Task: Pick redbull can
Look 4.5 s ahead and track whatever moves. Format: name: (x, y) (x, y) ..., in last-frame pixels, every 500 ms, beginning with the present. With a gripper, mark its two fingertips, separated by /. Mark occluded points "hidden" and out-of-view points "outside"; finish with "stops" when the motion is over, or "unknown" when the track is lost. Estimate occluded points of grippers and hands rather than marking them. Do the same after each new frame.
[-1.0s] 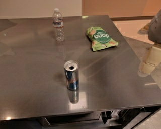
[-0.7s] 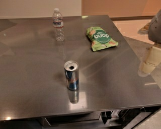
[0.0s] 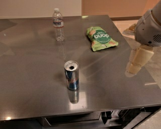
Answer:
blue and silver Red Bull can: (72, 75) (72, 75) (72, 75) (72, 75) (72, 75) (72, 75) (72, 75) (72, 73) (73, 68) (73, 61)
robot gripper: (129, 75)/(124, 33) (112, 77)/(106, 36) (98, 79)/(92, 41) (91, 81)/(84, 44) (83, 84)/(77, 48) (78, 86)/(72, 51) (74, 86)/(69, 56) (71, 76)/(68, 61) (72, 69)/(70, 56) (72, 62)/(70, 48)

